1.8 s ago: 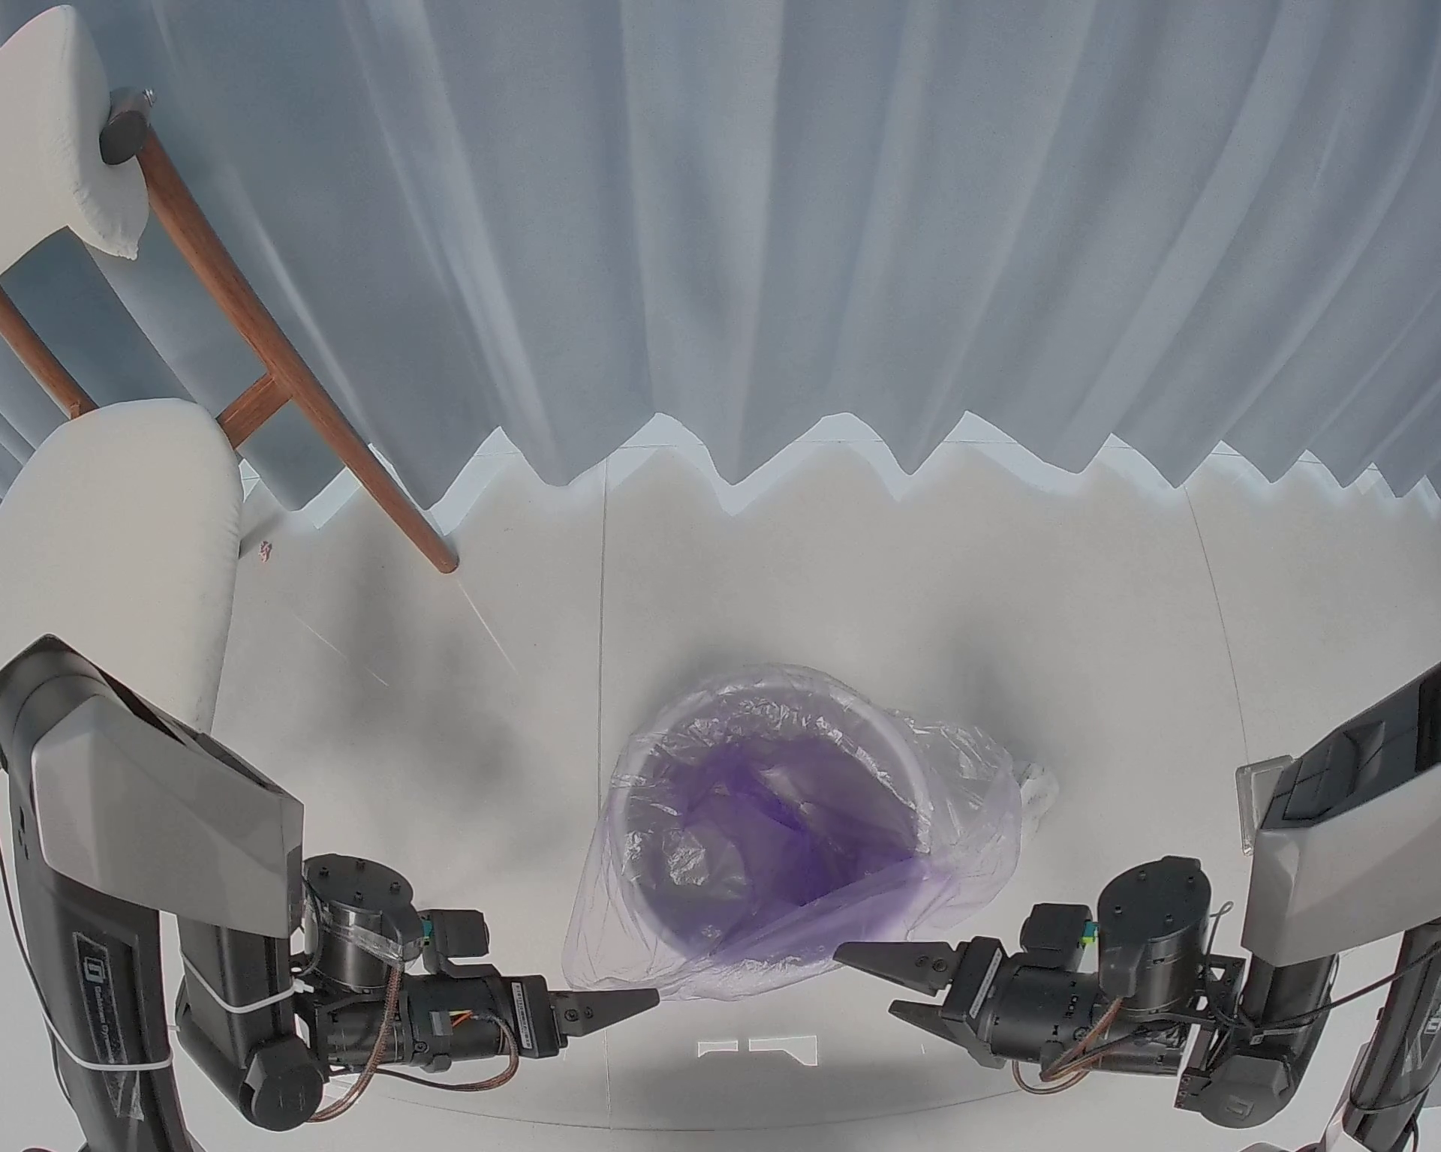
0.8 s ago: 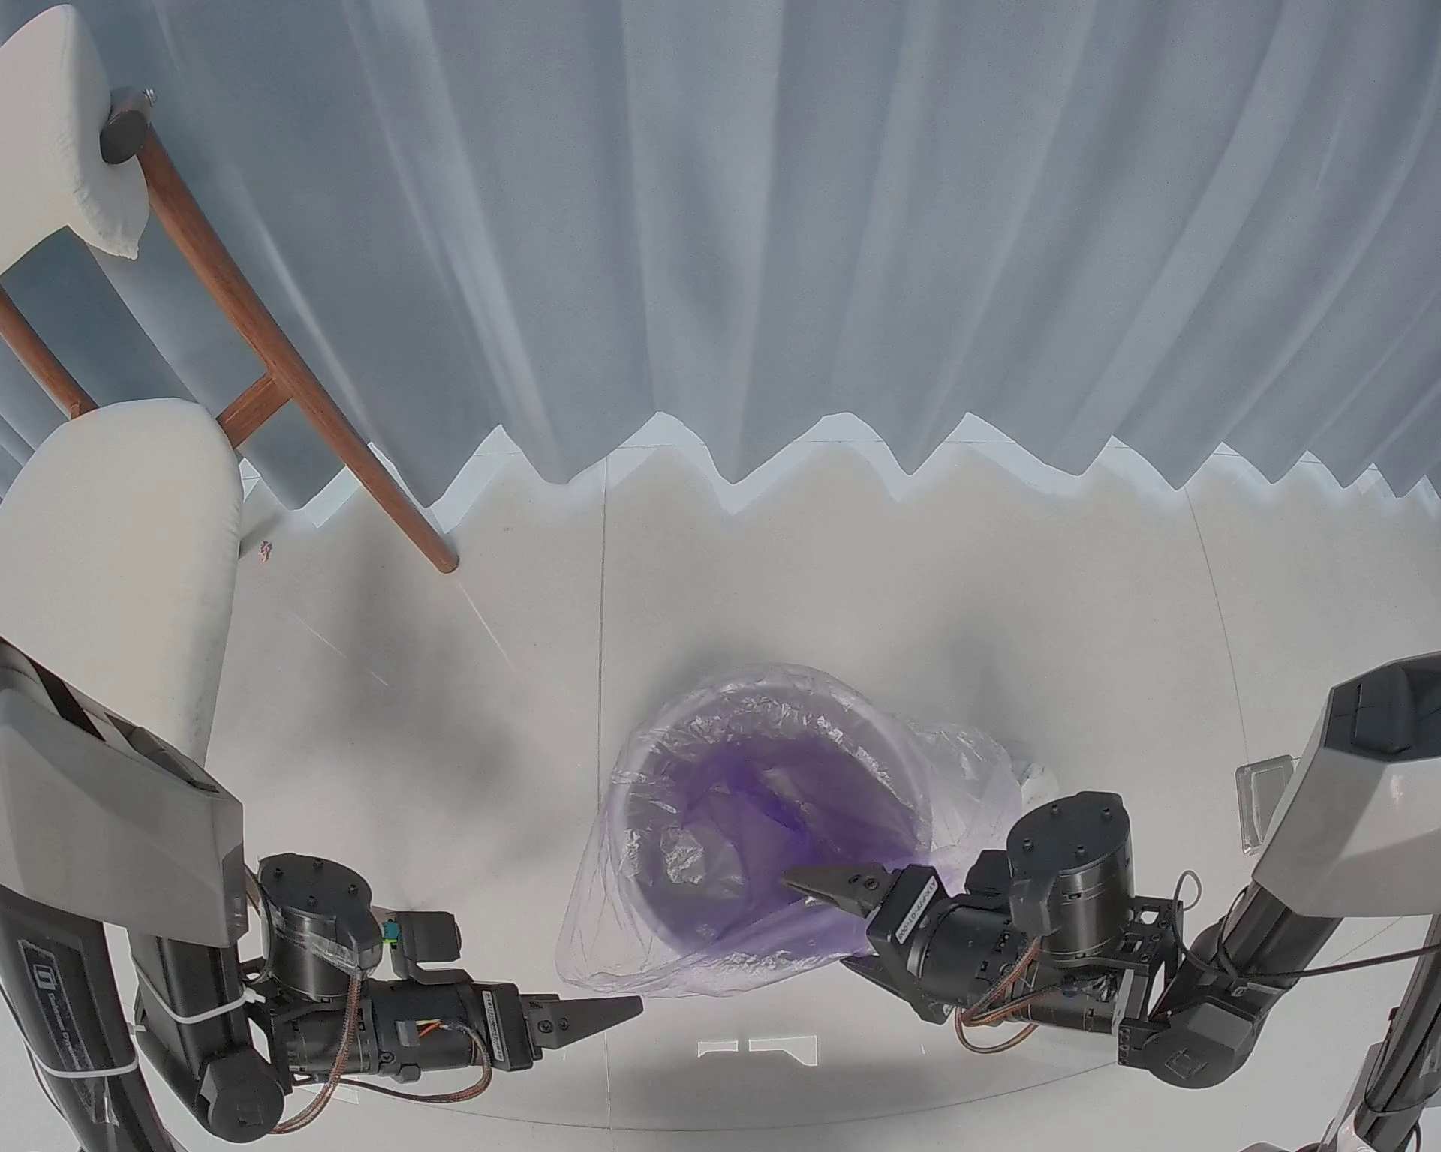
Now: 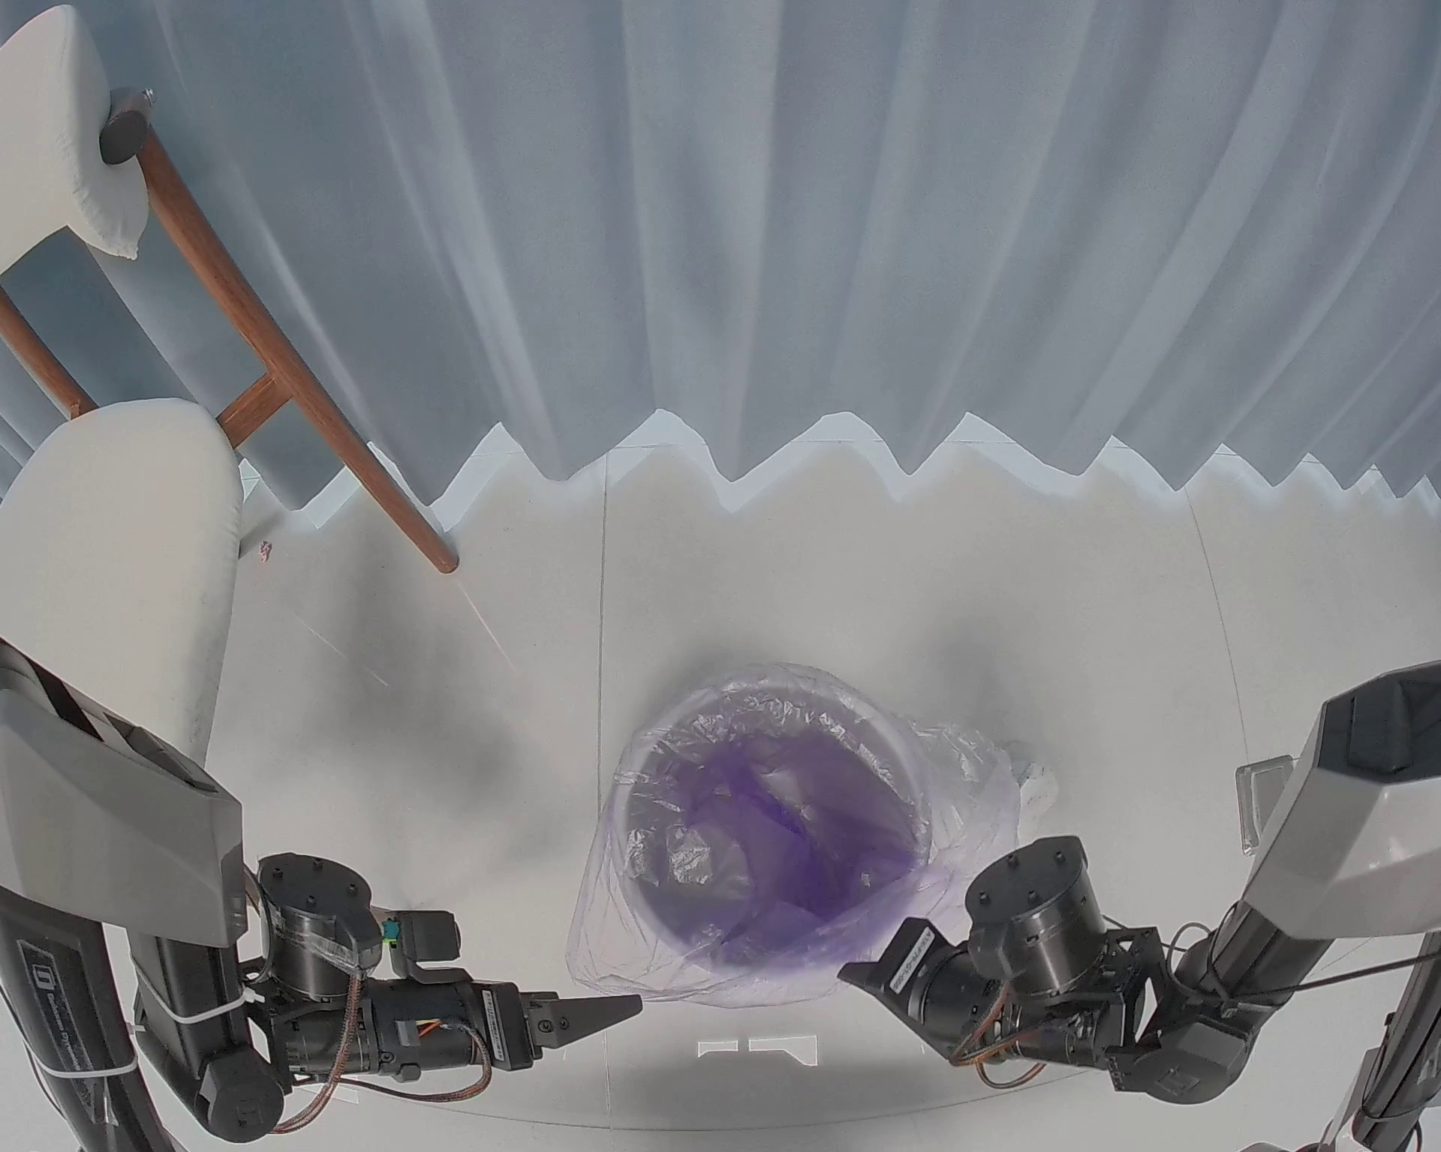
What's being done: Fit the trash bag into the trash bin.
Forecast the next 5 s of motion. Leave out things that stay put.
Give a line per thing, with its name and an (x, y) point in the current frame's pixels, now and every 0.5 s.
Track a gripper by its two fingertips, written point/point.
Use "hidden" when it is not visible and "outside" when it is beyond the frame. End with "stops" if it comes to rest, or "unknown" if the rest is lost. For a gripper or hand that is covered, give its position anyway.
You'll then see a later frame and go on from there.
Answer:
robot's left gripper: (557, 1000)/(635, 1006) (561, 1004)/(639, 1011) (565, 1008)/(644, 1016) (582, 969)/(662, 967) (578, 975)/(661, 956) (536, 1016)/(627, 1004) (526, 1003)/(621, 1002) (518, 963)/(611, 955) (504, 935)/(602, 924) (423, 822)/(506, 789) (307, 779)/(368, 746)
robot's right gripper: (848, 975)/(852, 979) (836, 1064)/(842, 1066) (766, 1039)/(866, 1066) (870, 897)/(954, 958) (918, 864)/(1001, 929) (938, 926)/(1019, 977) (949, 896)/(1032, 927) (947, 849)/(1026, 879) (978, 848)/(1054, 891) (1038, 785)/(1102, 847) (1177, 855)/(1219, 893)

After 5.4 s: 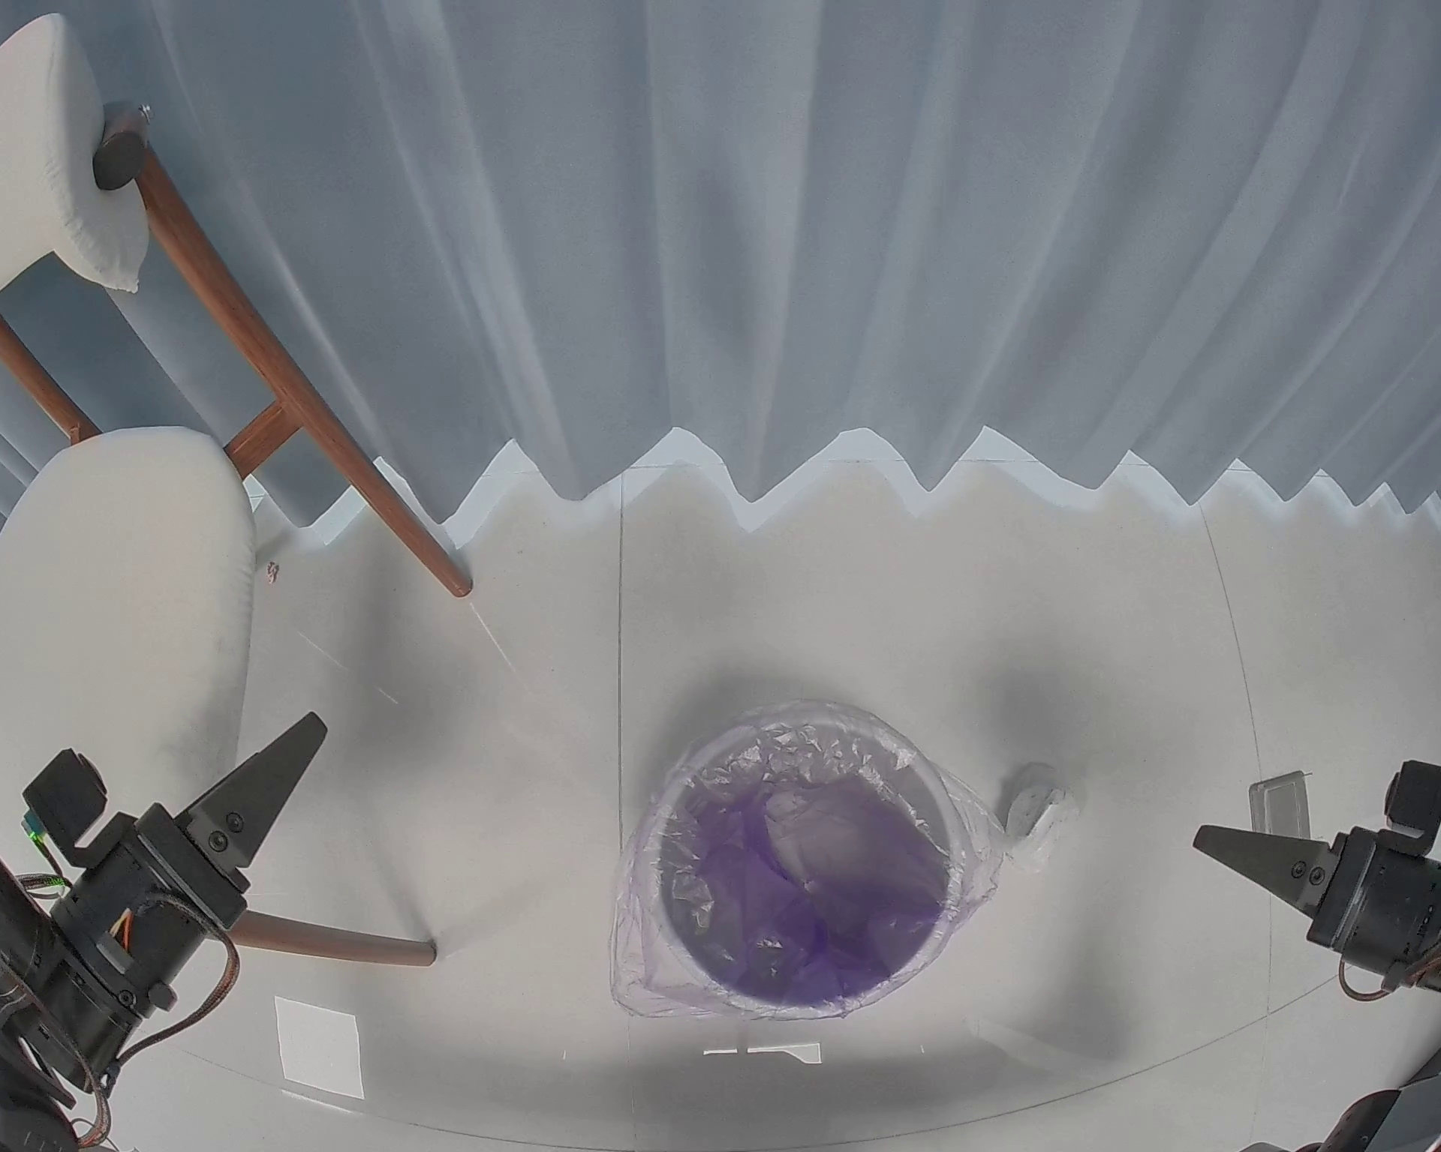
purple trash bag: (804, 866) (822, 882) (815, 835) (815, 814) (813, 814) (798, 804) (783, 794) (799, 850) (831, 895) (834, 885) (832, 880)
white trash bin: (802, 860) (822, 873) (817, 826) (815, 805) (815, 805) (804, 795) (793, 785) (803, 833) (832, 872) stops
robot's left gripper: (262, 761)/(314, 729) (249, 755)/(296, 716) (264, 759)/(305, 727) (257, 756)/(300, 723) (233, 773)/(280, 731) (222, 771)/(268, 727) (218, 764)/(267, 725) (222, 753)/(271, 719) (258, 763)/(322, 750) (274, 777)/(344, 767) (288, 786)/(360, 779)
robot's right gripper: (1205, 841)/(1244, 868) (1182, 862)/(1227, 880) (1138, 848)/(1191, 869) (1030, 807)/(1103, 864) (895, 840)/(987, 906) (859, 864)/(949, 927) (876, 873)/(895, 889) (916, 893)/(930, 897) (970, 870)/(983, 867) (958, 837)/(970, 832) (915, 818)/(1003, 788)

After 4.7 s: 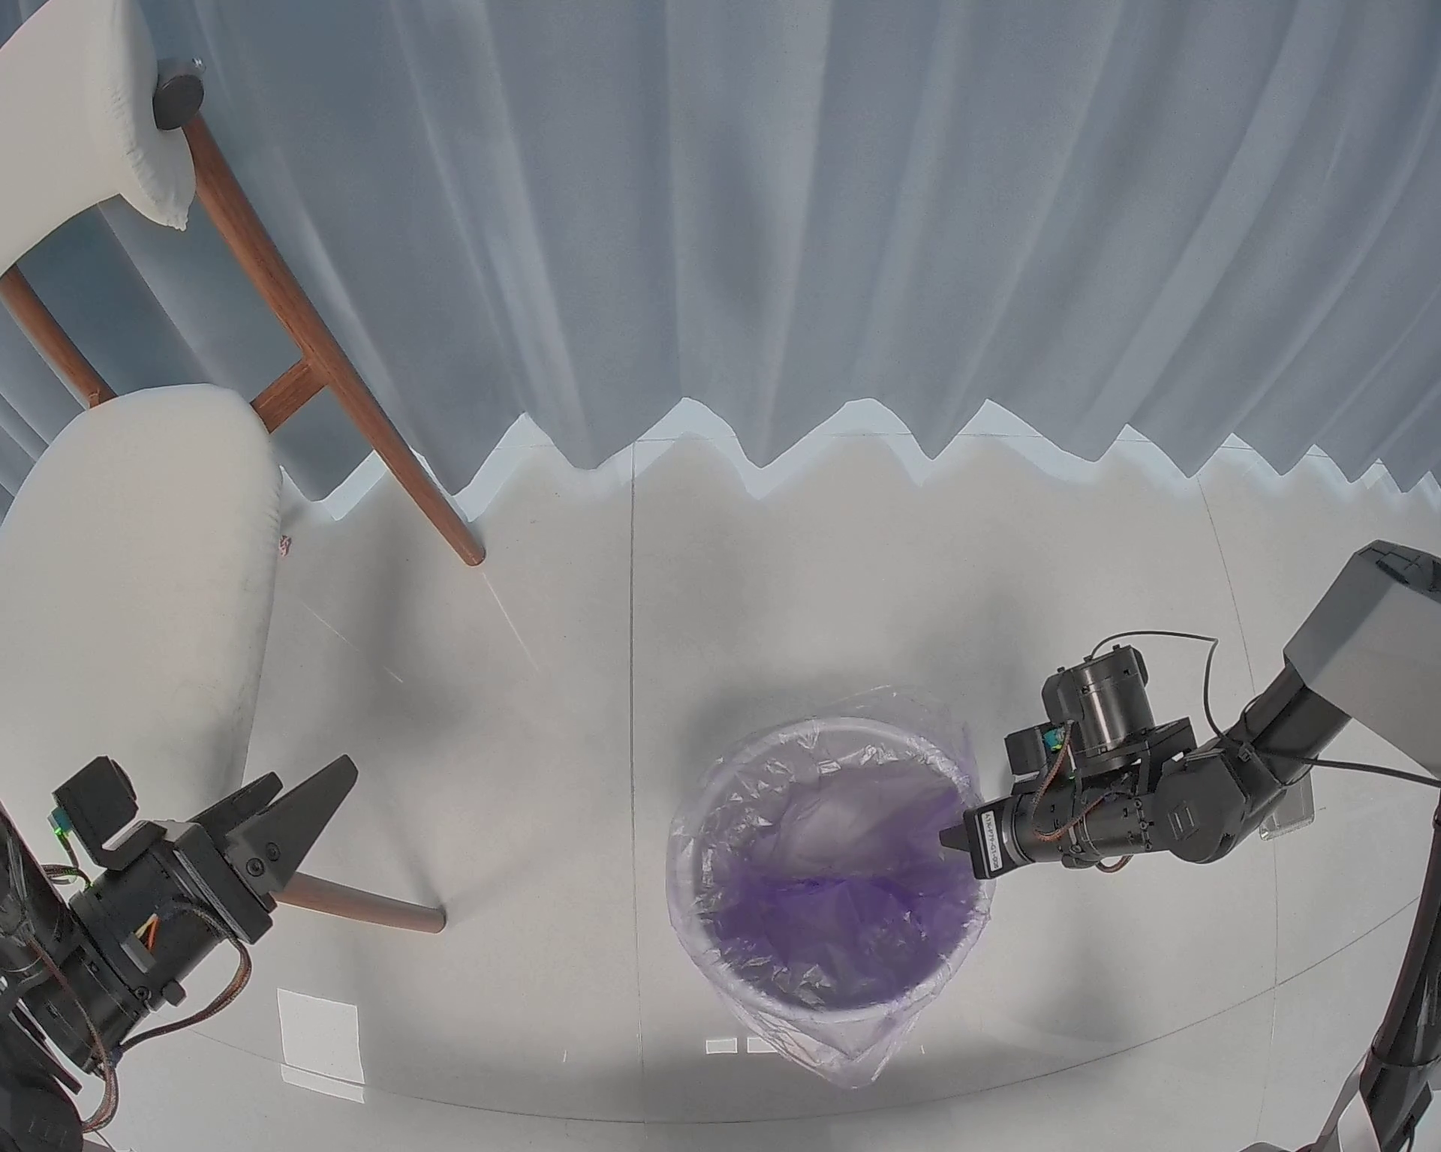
purple trash bag: (831, 880) (833, 880) (833, 880) (833, 880) (833, 880) (838, 877) (838, 877) (837, 877) (835, 877) (858, 873) (875, 868)
white trash bin: (831, 862) (833, 864) (833, 864) (833, 864) (833, 864) (835, 864) (835, 864) (835, 864) (835, 864) (858, 858) (872, 852)
robot's left gripper: (276, 779)/(347, 770) (331, 835)/(413, 839) (470, 980)/(563, 959) (571, 942)/(661, 916) (570, 934)/(656, 906) (600, 922)/(684, 893) (599, 901)/(689, 879) (572, 906)/(659, 887) (577, 919)/(664, 901) (605, 906)/(690, 883) (649, 874)/(731, 853)
robot's right gripper: (948, 837)/(976, 827) (929, 809)/(1018, 779) (1041, 778)/(1125, 766) (1103, 804)/(1182, 791) (1115, 797)/(1191, 788) (1116, 792)/(1192, 784) (1115, 817)/(1191, 809) (1107, 833)/(1184, 827) (1101, 843)/(1178, 838) (1090, 854)/(1168, 844) (1093, 870)/(1170, 859)

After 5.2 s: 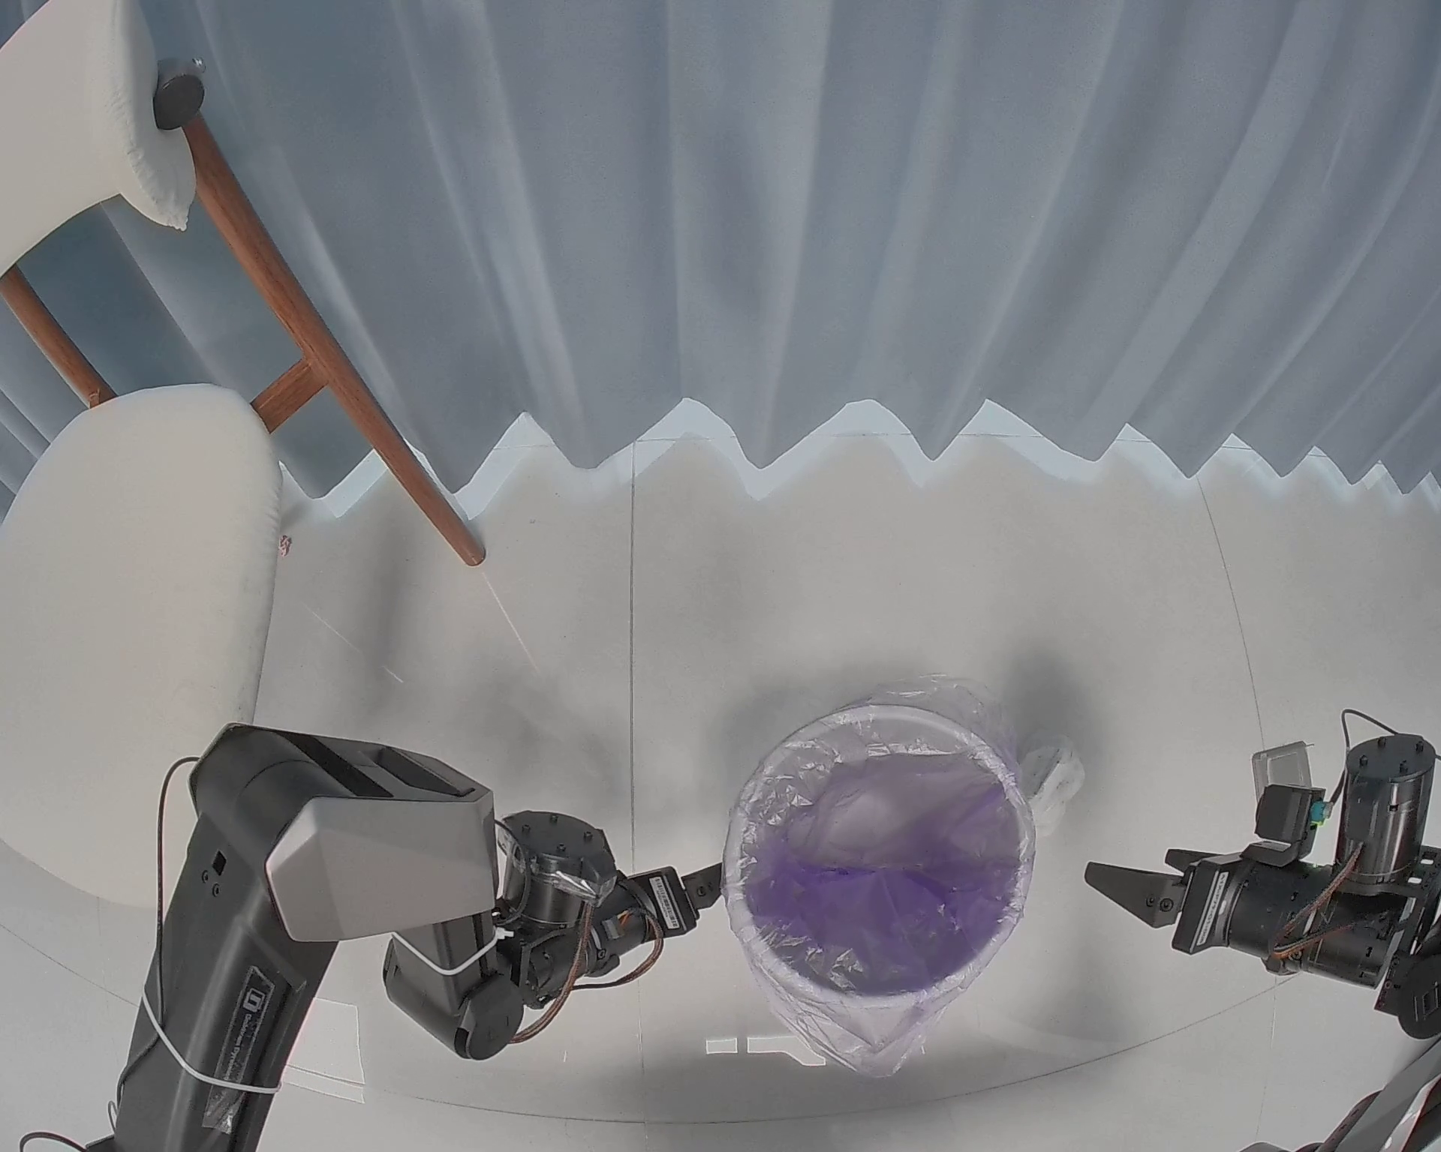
purple trash bag: (880, 866) (880, 866) (879, 853) (873, 795) (871, 779) (871, 779) (871, 777) (871, 773) (871, 772) (871, 772) (874, 800)
white trash bin: (876, 851) (876, 851) (875, 838) (870, 781) (867, 763) (867, 763) (867, 763) (867, 763) (867, 763) (867, 763) (865, 800)
robot's left gripper: (649, 884)/(733, 864) (603, 874)/(695, 857) (553, 853)/(648, 833) (517, 902)/(608, 891) (651, 899)/(744, 894) (680, 892)/(768, 886) (666, 895)/(757, 880) (633, 857)/(728, 830) (513, 875)/(610, 840) (352, 840)/(397, 759) (325, 823)/(345, 727)
robot's right gripper: (1094, 874)/(1172, 863) (1096, 895)/(1174, 881) (1098, 921)/(1176, 904) (1102, 936)/(1180, 919) (1099, 939)/(1176, 920) (1098, 939)/(1176, 919) (1101, 934)/(1177, 918) (1105, 936)/(1180, 925) (1071, 889)/(1143, 912) (939, 816)/(1014, 872) (949, 844)/(959, 851)

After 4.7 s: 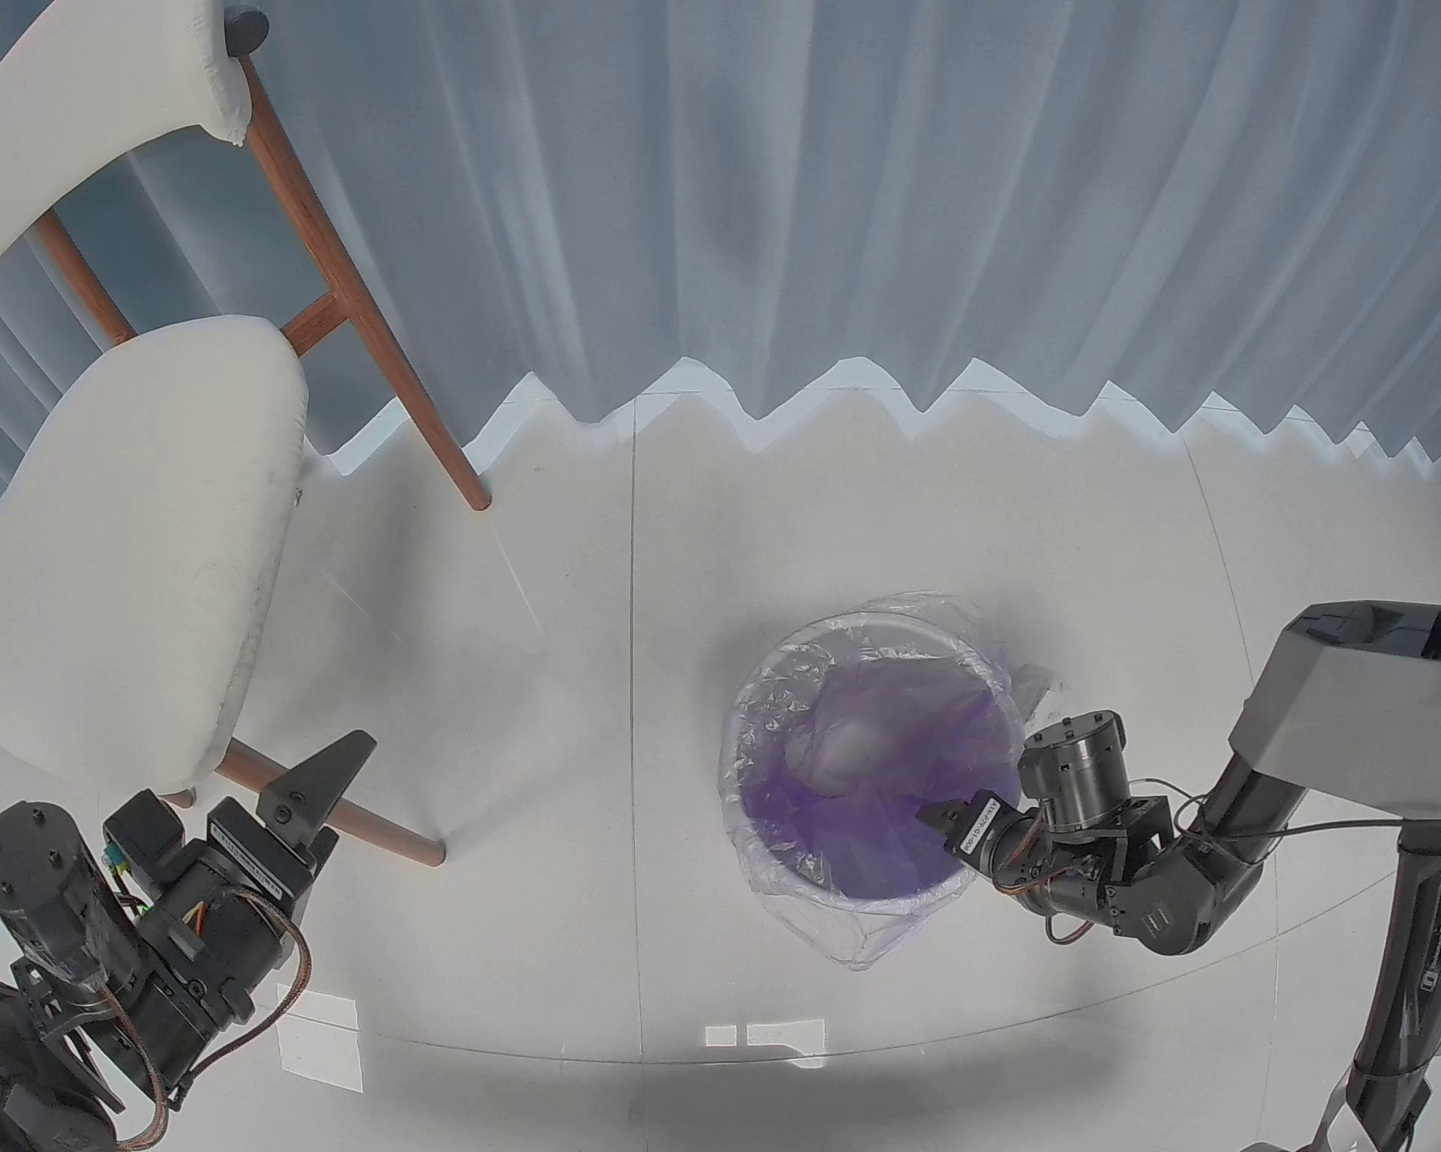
purple trash bag: (871, 772) (876, 818) (880, 865) (885, 911) (885, 917) (883, 925) (873, 939) (874, 930) (884, 915) (897, 912) (901, 896)
white trash bin: (867, 763) (863, 825) (859, 887) (856, 949) (862, 954) (866, 960) (862, 968) (865, 956) (875, 940) (886, 932) (890, 911)
robot's left gripper: (334, 833)/(367, 744) (322, 822)/(339, 724) (393, 861)/(408, 785) (488, 937)/(517, 946) (586, 868)/(645, 889) (597, 836)/(691, 863) (573, 849)/(670, 861) (528, 938)/(622, 954) (501, 885)/(573, 878) (603, 946)/(665, 955) (607, 960)/(681, 962)
robot's right gripper: (926, 818)/(990, 863) (954, 846)/(964, 853) (989, 841)/(1000, 845) (1039, 950)/(1049, 948) (1043, 953)/(1054, 950) (1032, 956)/(1044, 952) (1026, 931)/(1038, 928) (1035, 892)/(1047, 890) (1053, 857)/(1064, 856) (1034, 863)/(1046, 862) (1041, 813)/(1053, 816)

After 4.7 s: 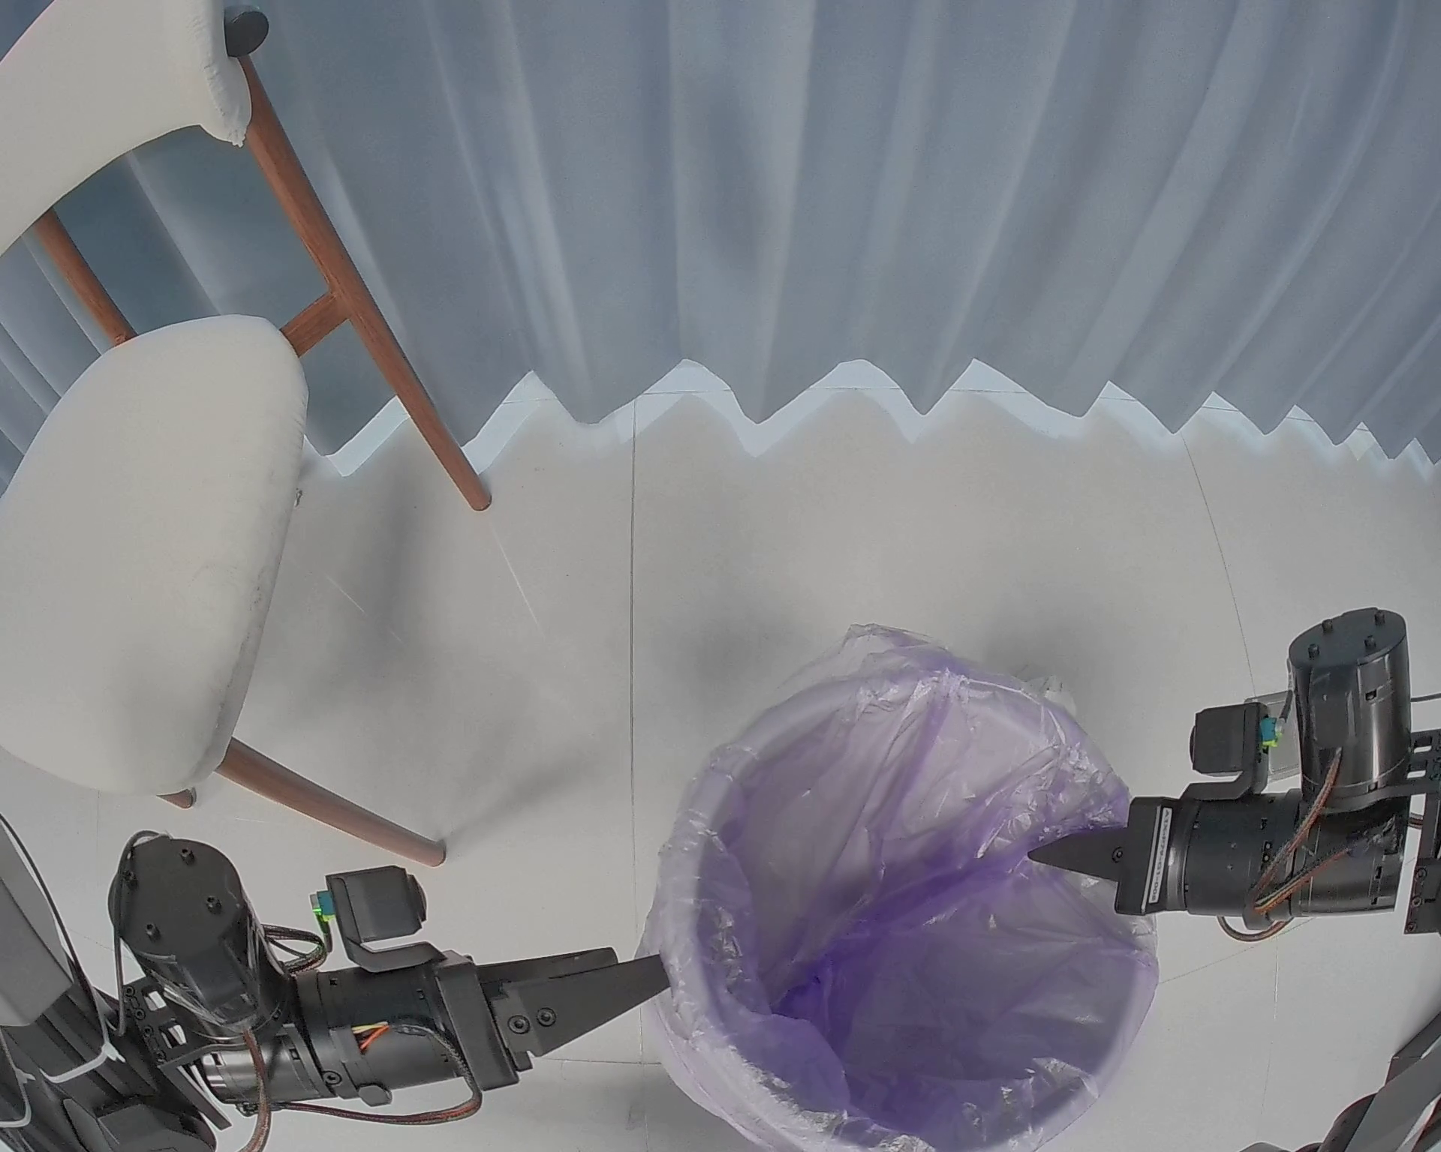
purple trash bag: (903, 909) (899, 887) (896, 864) (894, 842) (896, 819) (907, 815) (907, 830) (896, 850) (888, 868) (868, 888) (838, 922)
white trash bin: (892, 927) (889, 901) (886, 875) (886, 851) (888, 831) (900, 838) (901, 863) (891, 888) (884, 907) (867, 918) (836, 951)
robot's left gripper: (615, 960)/(681, 971) (604, 966)/(681, 966) (561, 949)/(638, 939) (542, 937)/(616, 920) (508, 860)/(554, 826) (559, 926)/(641, 909) (645, 950)/(757, 935) (700, 924)/(776, 910) (729, 930)/(744, 927) (703, 947)/(718, 944) (655, 949)/(668, 951)
robot's right gripper: (1034, 854)/(1046, 854) (1040, 789)/(1053, 794) (1046, 775)/(1058, 781) (1059, 735)/(1069, 745) (1054, 739)/(1067, 748) (1046, 762)/(1063, 764) (1030, 766)/(1047, 761) (1009, 782)/(1026, 775) (975, 795)/(1057, 764) (1017, 825)/(1120, 791) (1101, 794)/(1151, 821)

